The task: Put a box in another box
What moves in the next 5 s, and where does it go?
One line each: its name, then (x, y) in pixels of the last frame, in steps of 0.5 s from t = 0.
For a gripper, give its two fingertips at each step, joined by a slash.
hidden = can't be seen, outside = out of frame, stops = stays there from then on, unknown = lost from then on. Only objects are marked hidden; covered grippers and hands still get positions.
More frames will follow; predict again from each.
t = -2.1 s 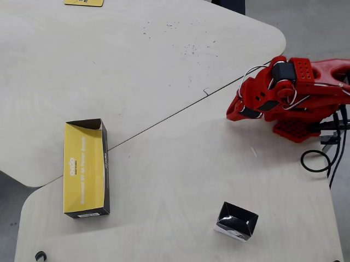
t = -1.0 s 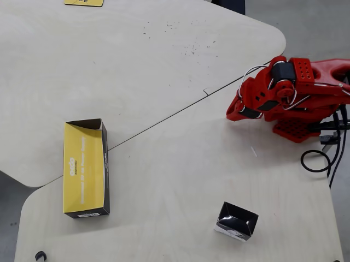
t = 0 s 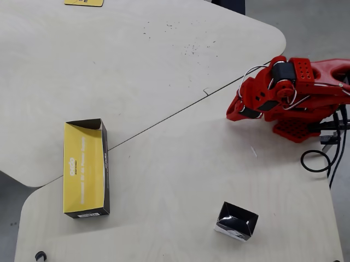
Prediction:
small black and white box: (236, 222) (236, 222) (236, 222) (236, 222) (236, 222) (236, 222) (236, 222) (236, 222) (236, 222) (238, 218) (232, 207)
gripper: (228, 117)/(228, 117) (228, 117)/(228, 117) (228, 116)/(228, 116) (202, 97)/(197, 105) (183, 100)/(166, 110) (213, 143)/(199, 174) (234, 170)/(221, 209) (238, 189)/(223, 229) (236, 200)/(221, 239) (240, 204)/(227, 241) (241, 201)/(235, 220)

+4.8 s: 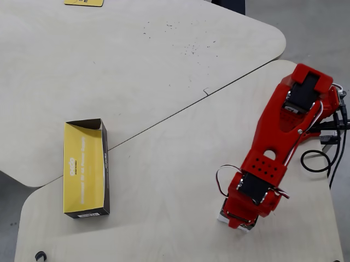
small black and white box: (240, 213) (221, 199) (141, 160) (104, 168) (89, 162) (90, 167) (91, 172) stops
gripper: (240, 202)/(233, 225) (224, 188)/(215, 205) (147, 159)/(130, 165) (109, 168)/(91, 170) (94, 162)/(76, 164) (99, 162)/(81, 164) (107, 158)/(76, 165) (169, 142)/(153, 162) (212, 125)/(212, 126) (230, 122)/(230, 122) (228, 121)/(228, 121)

